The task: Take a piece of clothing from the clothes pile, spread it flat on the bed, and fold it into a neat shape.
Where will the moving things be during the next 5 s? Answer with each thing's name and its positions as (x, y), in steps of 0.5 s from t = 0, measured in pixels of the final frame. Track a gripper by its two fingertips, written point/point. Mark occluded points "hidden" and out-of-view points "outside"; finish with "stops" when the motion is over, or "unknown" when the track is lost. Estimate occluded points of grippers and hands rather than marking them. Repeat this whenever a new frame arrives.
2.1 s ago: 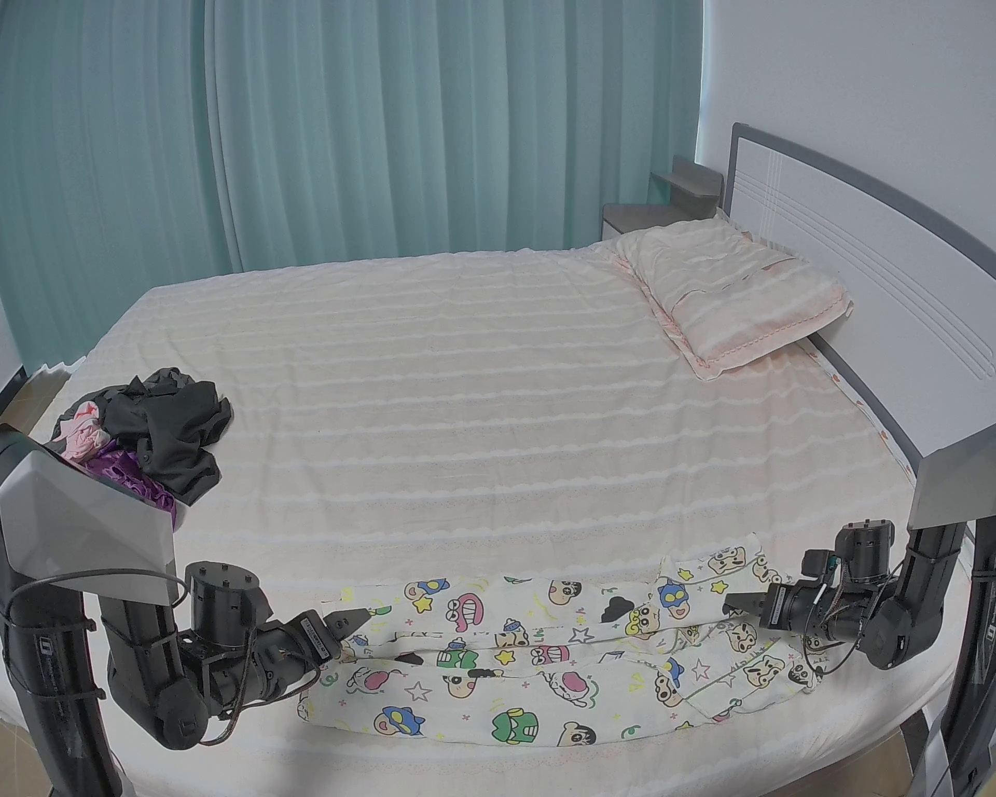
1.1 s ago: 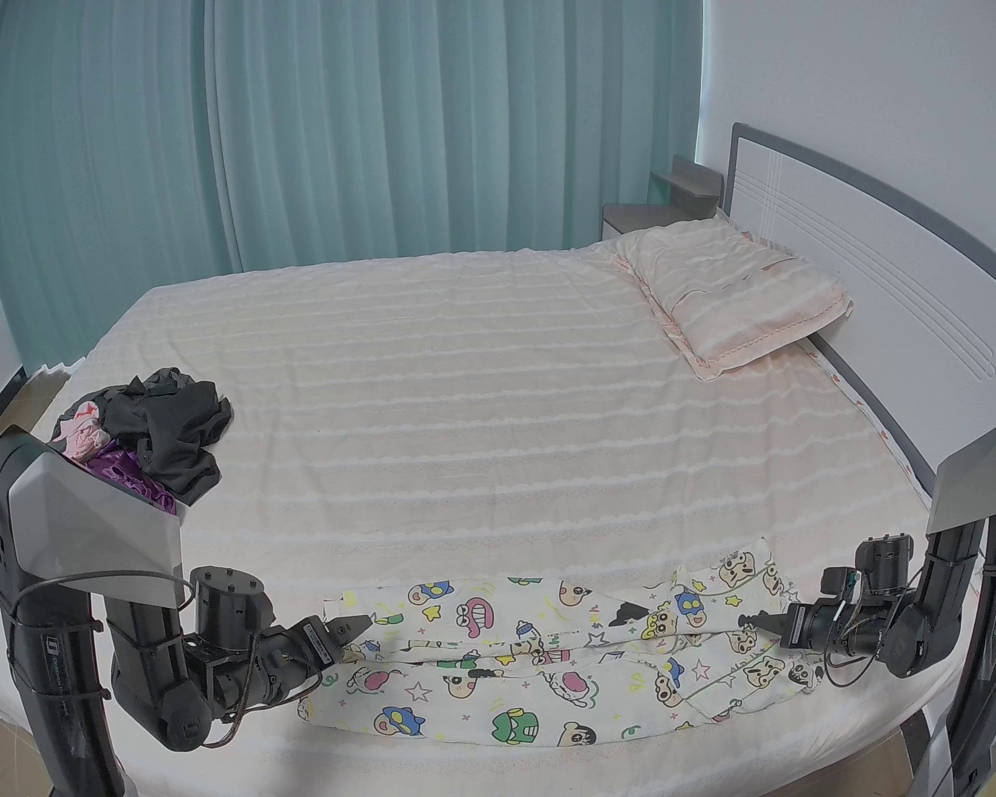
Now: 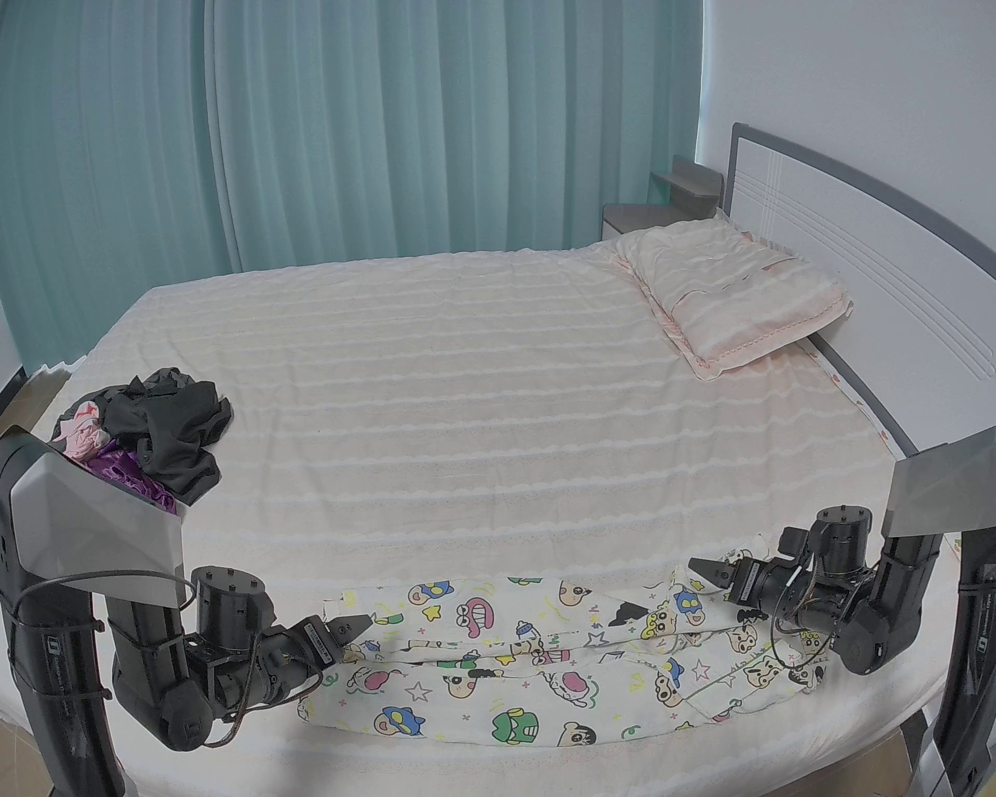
white cartoon-print garment: (568, 655) (568, 655) (568, 655) (568, 651) (568, 639) (576, 630) (598, 626) (616, 634) stops
robot's left gripper: (313, 653)/(367, 621) (313, 655)/(368, 623) (314, 647)/(368, 616) (309, 640)/(362, 607) (314, 643)/(369, 613) (315, 632)/(367, 598) (313, 629)/(365, 594) (324, 610)/(386, 589) (385, 609)/(442, 576) (398, 613)/(457, 588) (403, 608)/(465, 588)
robot's right gripper: (694, 562)/(740, 574) (703, 563)/(746, 582) (710, 554)/(748, 581) (714, 546)/(751, 575) (714, 545)/(751, 573) (712, 547)/(750, 575) (717, 533)/(754, 562) stops

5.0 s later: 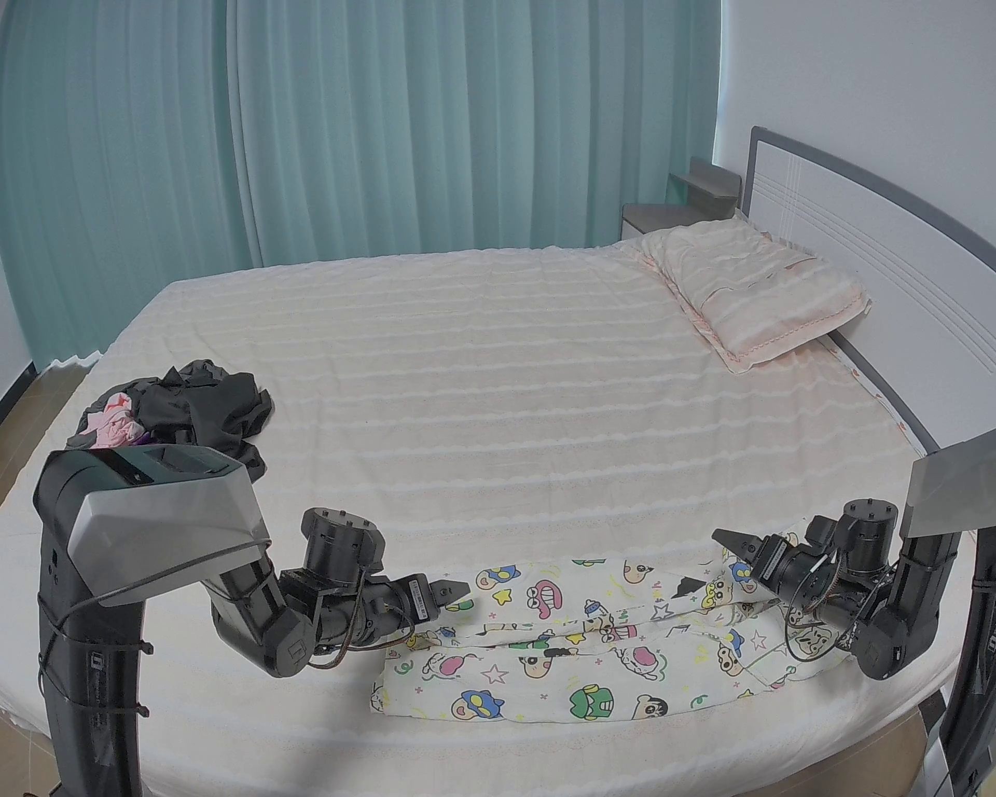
robot's left gripper: (403, 608)/(465, 588) (419, 600)/(422, 599) (406, 568)/(409, 567) (404, 555)/(407, 554) (355, 574)/(415, 549) (392, 615)/(454, 578) (412, 637)/(473, 589) (405, 650)/(467, 603) (405, 646)/(467, 601) (428, 633)/(444, 622) (422, 631)/(425, 629)
robot's right gripper: (717, 534)/(754, 562) (717, 535)/(754, 563) (717, 537)/(754, 565) (716, 537)/(754, 565) (716, 537)/(754, 565) (717, 537)/(754, 565) (717, 536)/(754, 565) (716, 537)/(754, 565) (717, 538)/(754, 566) (730, 530)/(767, 558) (769, 574)/(815, 585)

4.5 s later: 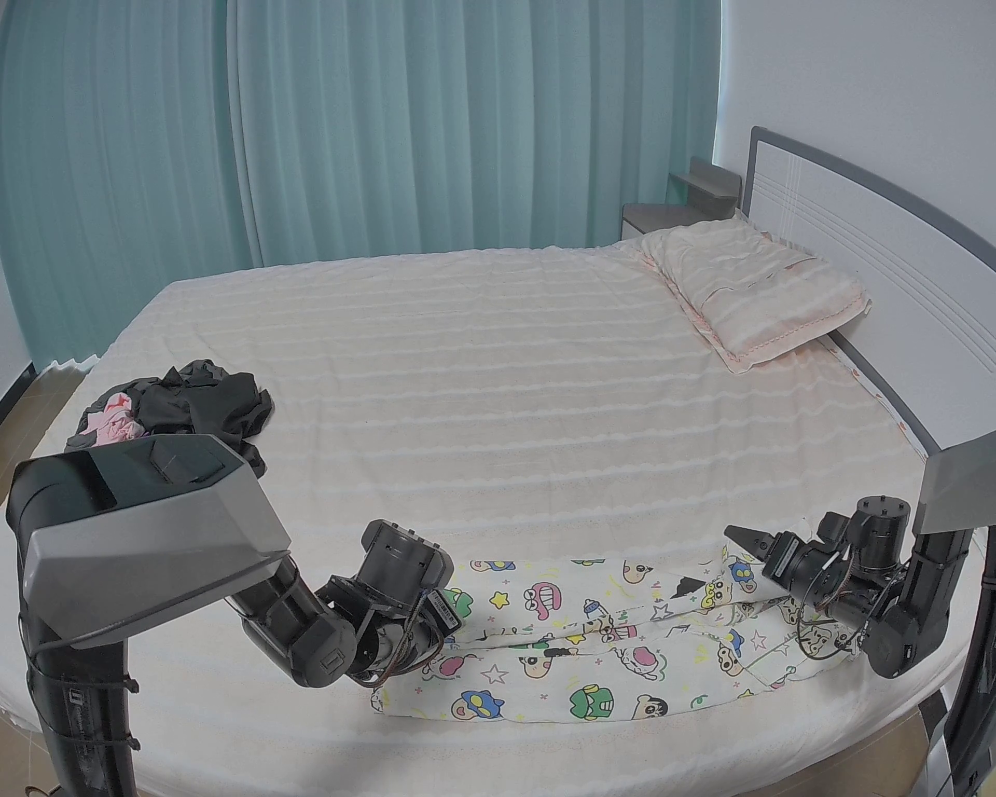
robot's left gripper: (428, 633)/(444, 622) (422, 631)/(425, 629) (417, 624)/(420, 622) (417, 624)/(420, 622) (410, 614)/(413, 612) (390, 559)/(393, 557) (391, 517)/(394, 515) (381, 512)/(383, 510) (376, 540)/(378, 538) (375, 589)/(378, 587) (383, 624)/(386, 623)
robot's right gripper: (730, 530)/(767, 558) (769, 574)/(815, 585) (783, 569)/(826, 584) (775, 570)/(804, 581) (797, 573)/(800, 574) (804, 554)/(806, 555) (805, 528)/(808, 529) (802, 499)/(803, 501) (802, 522)/(804, 523) (799, 562)/(801, 563) (798, 580)/(800, 580)

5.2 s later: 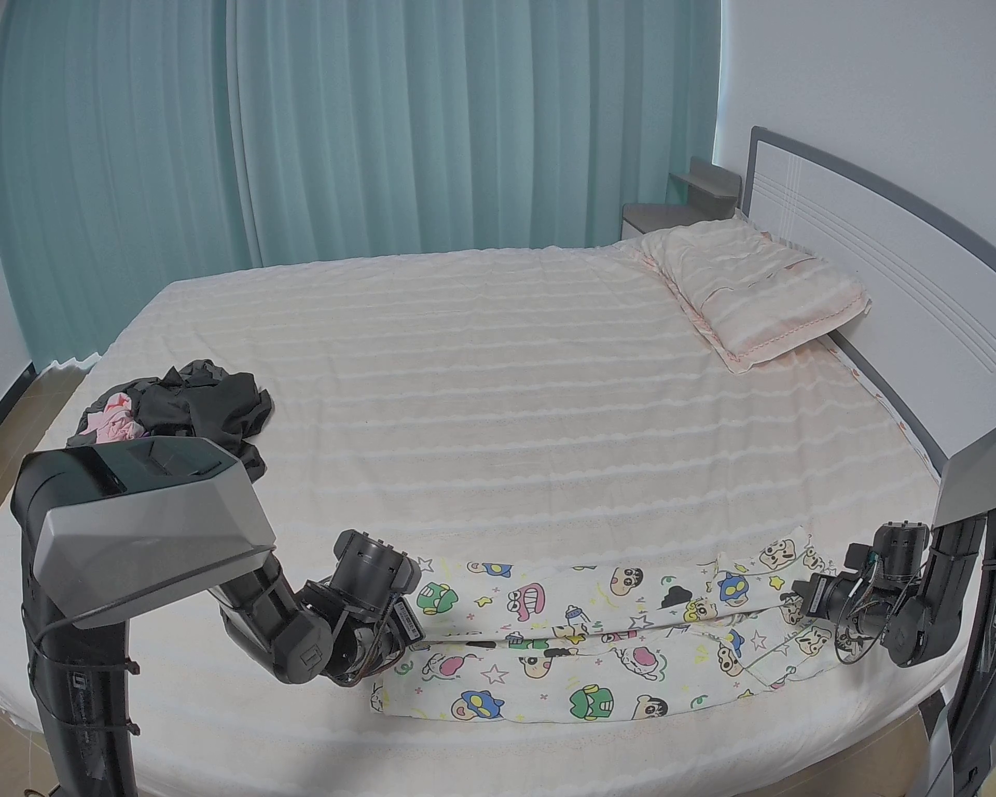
white cartoon-print garment: (610, 632) (610, 632) (610, 632) (611, 633) (612, 633) (613, 634) (613, 634) (613, 634) (613, 634) (607, 632) (559, 630)
robot's left gripper: (384, 632)/(387, 631) (353, 654)/(421, 622) (356, 647)/(414, 597) (348, 647)/(399, 593) (347, 649)/(399, 595) (351, 631)/(411, 588) (373, 643)/(443, 631) (385, 649)/(456, 643) (418, 648)/(423, 647) (396, 633)/(400, 632) (345, 608)/(349, 607)
robot's right gripper: (797, 584)/(800, 585) (783, 578)/(829, 587) (786, 560)/(824, 574) (806, 584)/(808, 585) (818, 588)/(823, 589) (807, 573)/(852, 580) (821, 546)/(866, 553) (823, 540)/(868, 547) stops

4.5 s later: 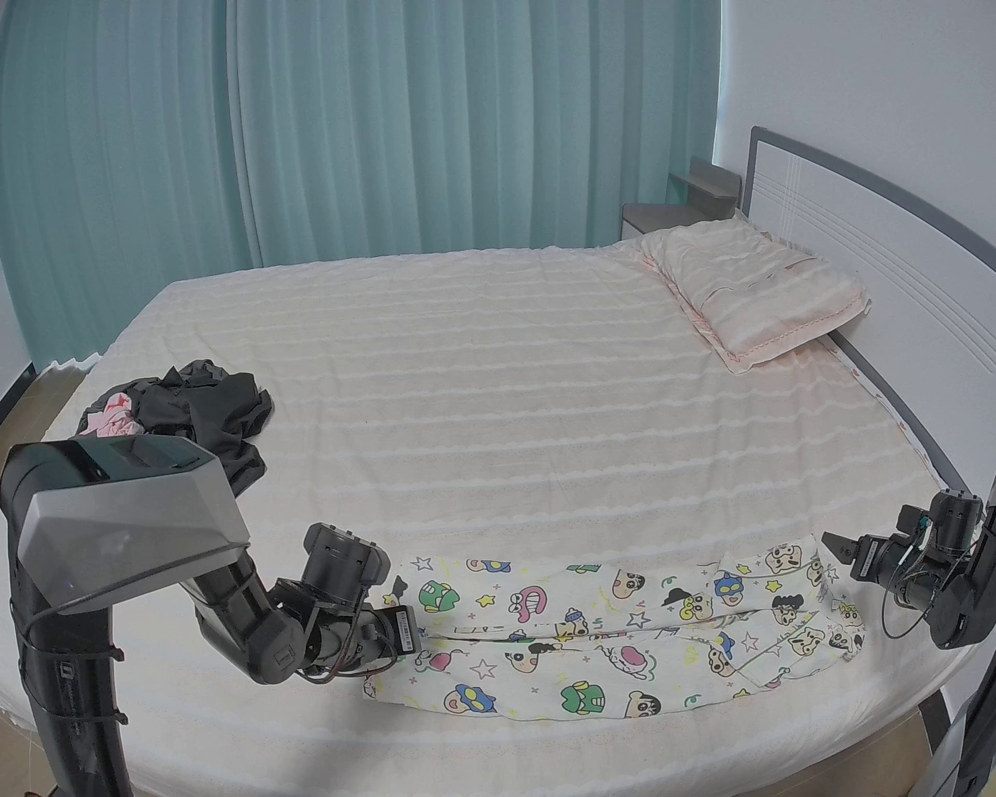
white cartoon-print garment: (607, 632) (559, 630) (479, 627) (413, 624) (443, 624) (493, 623) (517, 627) (518, 634) (518, 634) (518, 599) (529, 596)
robot's left gripper: (396, 633)/(400, 632) (345, 608)/(349, 607) (227, 569)/(230, 566) (143, 523)/(146, 520) (278, 520)/(282, 518) (501, 525)/(506, 523) (557, 535)/(563, 533) (511, 566)/(602, 531) (418, 617)/(502, 570) (382, 633)/(450, 577) (370, 633)/(432, 573)
robot's right gripper: (827, 536)/(872, 543) (827, 536)/(872, 543) (826, 537)/(871, 544) (826, 537)/(871, 545) (826, 538)/(871, 545) (823, 540)/(869, 547) (821, 543)/(867, 550) (818, 545)/(863, 551) (754, 543)/(794, 565) (660, 562)/(704, 589) (636, 588)/(685, 607)

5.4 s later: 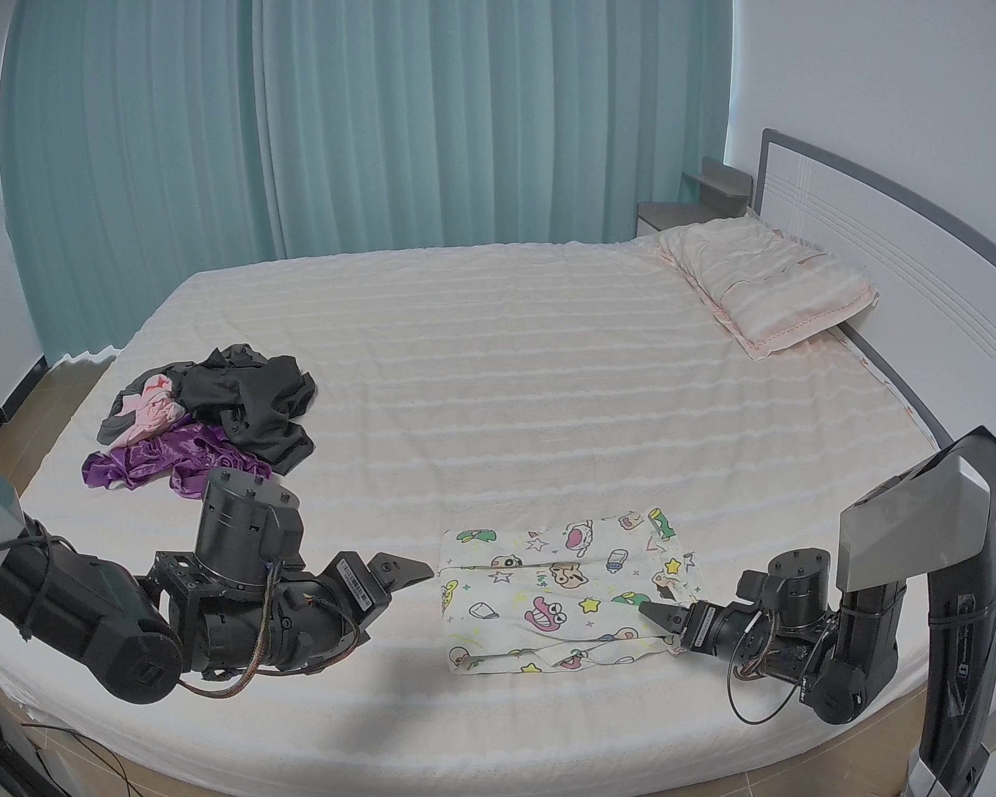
robot's left gripper: (366, 634)/(427, 575) (367, 636)/(428, 577) (368, 638)/(429, 581) (385, 651)/(445, 593) stops
robot's right gripper: (644, 604)/(695, 618) (672, 618)/(684, 621) (701, 633)/(704, 633) (700, 588)/(752, 593) (649, 510)/(703, 521) (628, 519)/(682, 526) (661, 529)/(664, 529) (681, 523)/(683, 524) (668, 490)/(715, 507) (633, 506)/(686, 520) (631, 522)/(684, 533)

